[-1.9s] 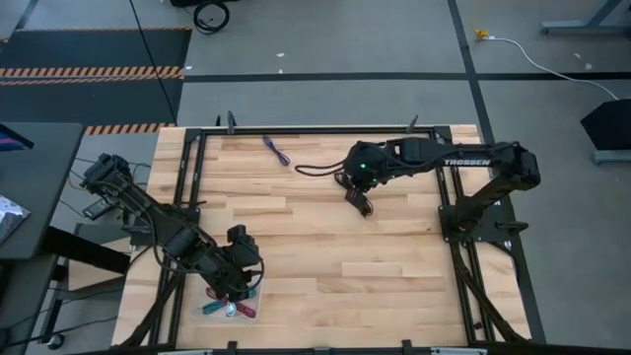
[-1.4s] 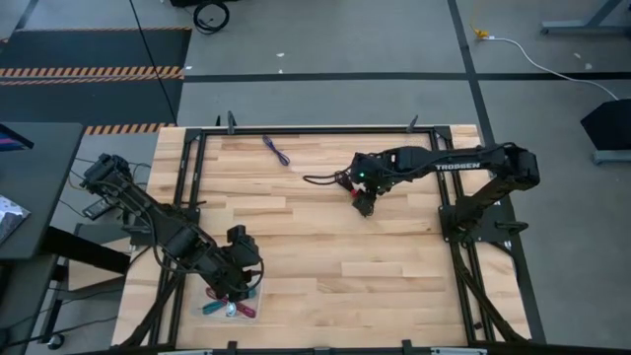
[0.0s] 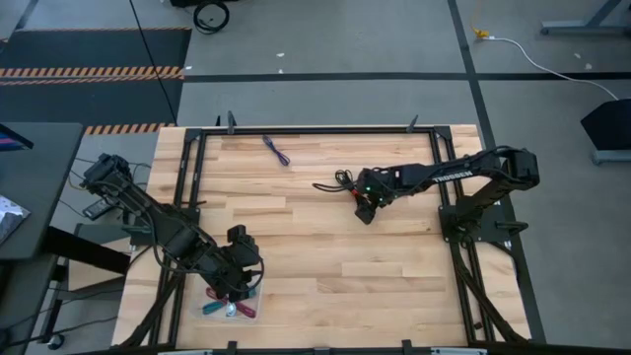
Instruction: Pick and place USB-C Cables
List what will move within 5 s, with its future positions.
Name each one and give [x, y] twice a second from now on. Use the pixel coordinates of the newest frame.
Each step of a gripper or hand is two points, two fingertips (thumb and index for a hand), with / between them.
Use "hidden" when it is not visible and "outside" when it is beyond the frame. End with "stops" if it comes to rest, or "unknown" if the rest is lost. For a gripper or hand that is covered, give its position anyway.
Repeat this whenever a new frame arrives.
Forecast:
black cable bundle with red tie: [355, 194] [354, 195] [341, 199] [321, 208] [307, 221] [314, 218] [306, 238] [298, 234] [294, 237] [292, 238] [279, 248]
robot's left gripper: [263, 261]/[263, 273] [263, 261]/[263, 273] [263, 261]/[263, 273] [263, 260]/[263, 273] [264, 246]/[265, 259] [267, 235]/[267, 245] [274, 226]/[272, 235] [277, 226]/[274, 239] [279, 221]/[277, 234] [277, 231]/[277, 234] [265, 242]/[265, 245]
robot's right gripper: [358, 211]/[368, 198] [357, 212]/[364, 203] [362, 207]/[363, 207] [343, 212]/[343, 211] [326, 229]/[326, 228] [338, 225]/[338, 224] [329, 241]/[329, 240] [320, 239]/[320, 238] [318, 243]/[318, 242] [316, 244]/[316, 239] [320, 258]/[319, 245]

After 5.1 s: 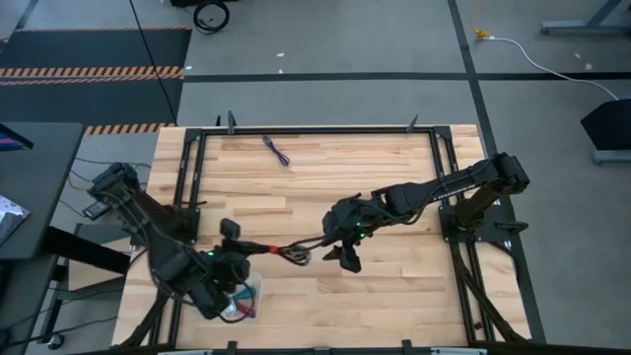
black cable bundle with red tie: [275, 250] [232, 283] [228, 299] [228, 294] stops
human hand: outside outside outside outside outside outside outside outside [253, 353]/[248, 338] [264, 353]/[258, 335] [271, 353]/[264, 338]
robot's left gripper: [256, 244]/[255, 248] [212, 279]/[212, 282] [208, 295]/[207, 301] [211, 290]/[209, 303] [233, 240]/[232, 253] [254, 208]/[253, 221] [275, 180]/[273, 193] [278, 150]/[273, 162] [277, 138]/[272, 153] [281, 148]/[274, 162] [285, 151]/[280, 165]
robot's right gripper: [323, 260]/[321, 247] [327, 260]/[326, 247] [327, 260]/[326, 247] [327, 260]/[326, 247] [323, 249]/[323, 236] [352, 262]/[353, 249] [392, 266]/[397, 253] [396, 272]/[401, 259] [390, 260]/[393, 247] [387, 256]/[390, 242] [387, 256]/[390, 242]

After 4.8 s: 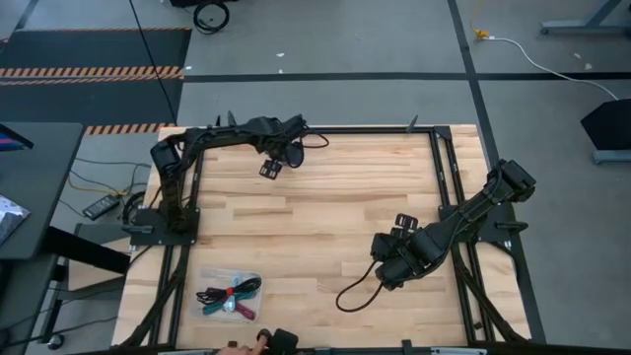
robot's left gripper: [285, 149]/[279, 164] [283, 156]/[278, 170] [284, 158]/[280, 170] [283, 160]/[280, 169] [280, 161]/[280, 161] [277, 160]/[277, 160] [282, 172]/[282, 172] [278, 168]/[276, 179] [295, 166]/[291, 184] [301, 173]/[296, 188] [299, 175]/[297, 185]
robot's right gripper: [387, 256]/[390, 242] [386, 256]/[389, 243] [385, 258]/[388, 244] [383, 261]/[386, 247] [382, 262]/[386, 248] [382, 262]/[385, 248] [372, 251]/[375, 237] [366, 250]/[368, 236] [371, 260]/[372, 246] stops

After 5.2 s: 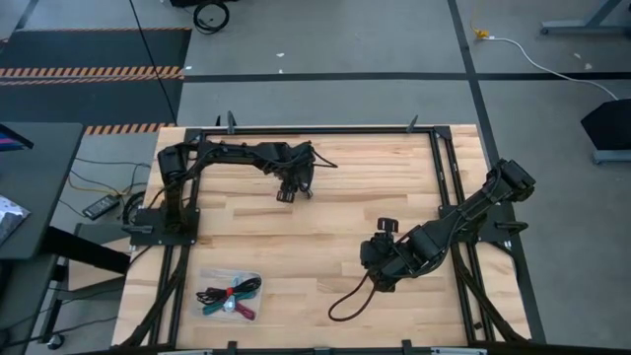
purple cable bundle: [298, 185] [298, 185] hidden hidden [270, 209] hidden hidden hidden [235, 297] stops
robot's left gripper: [299, 176]/[297, 186] [297, 181]/[295, 191] [295, 188]/[294, 189] [288, 195]/[288, 196] [270, 235]/[270, 236] [241, 288]/[241, 290] [229, 285]/[229, 287] [239, 298]/[239, 303] [237, 291]/[235, 305] [237, 291]/[237, 303] [242, 281]/[244, 293]
robot's right gripper: [369, 262]/[370, 248] [370, 267]/[371, 253] [371, 268]/[372, 254] [371, 267]/[372, 253] [373, 266]/[373, 252] [370, 266]/[370, 251] [364, 276]/[365, 261] [365, 279]/[366, 264] [349, 288]/[348, 273] [335, 288]/[330, 273] [319, 285]/[311, 270]

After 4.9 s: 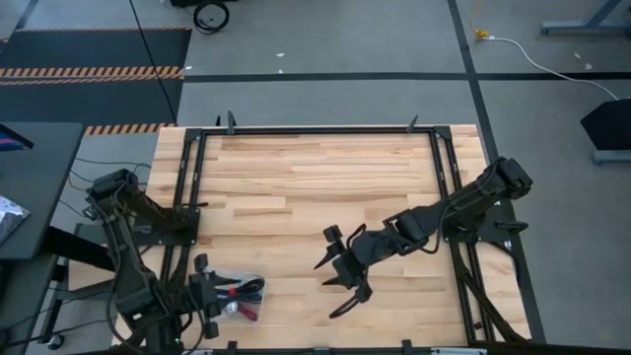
black cable bundle with red tie: [232, 291] [232, 291] [232, 291] [233, 291] [242, 290] [261, 288] [278, 286] [288, 285] [297, 284] [304, 281] [312, 261]
purple cable bundle: [235, 297] [235, 297] [235, 297] [236, 297] [246, 296] [265, 293] [283, 291] [292, 290] [301, 289] [306, 286] [313, 267]
clear plastic container: [232, 297] [232, 297] [232, 297] [233, 296] [242, 295] [262, 293] [279, 291] [289, 290] [298, 289] [304, 285] [312, 266]
robot's left gripper: [241, 282]/[243, 294] [228, 292]/[230, 303] [176, 295]/[179, 304] [179, 297]/[180, 302] [201, 300]/[201, 301] [229, 296]/[229, 297] [243, 291]/[243, 291] [258, 287]/[258, 287] [263, 286]/[263, 287] [275, 279]/[275, 280] [285, 258]/[285, 258]
robot's right gripper: [323, 286]/[316, 271] [301, 290]/[293, 276] [310, 299]/[302, 285] [332, 298]/[326, 284] [337, 300]/[331, 286] [339, 299]/[336, 284] [340, 287]/[339, 282] [340, 288]/[340, 288] [335, 297]/[335, 297] [334, 295]/[334, 295] [343, 270]/[343, 270]

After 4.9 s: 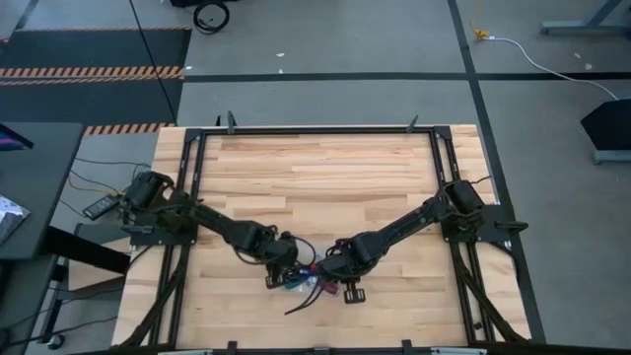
black cable bundle with red tie: [312, 266] [314, 238] [317, 217] stops
purple cable bundle: [313, 272] [317, 245] [317, 222] stops
clear plastic container: [312, 271] [315, 244] [315, 221] stops
robot's left gripper: [284, 261]/[284, 262] [289, 239]/[289, 239] [291, 217]/[291, 217] [293, 211]/[293, 212] [292, 216]/[292, 217] [292, 216]/[292, 217] [285, 214]/[286, 216] [274, 213]/[275, 215] [276, 200]/[277, 202] [271, 213]/[271, 214] [265, 226]/[265, 227]
robot's right gripper: [342, 277]/[342, 277] [345, 245]/[345, 245] [347, 221]/[347, 221] [347, 211]/[347, 211] [348, 213]/[348, 213] [348, 214]/[348, 214] [347, 211]/[347, 210] [349, 210]/[349, 210] [347, 201]/[347, 201] [357, 198]/[357, 198] [374, 194]/[374, 194]

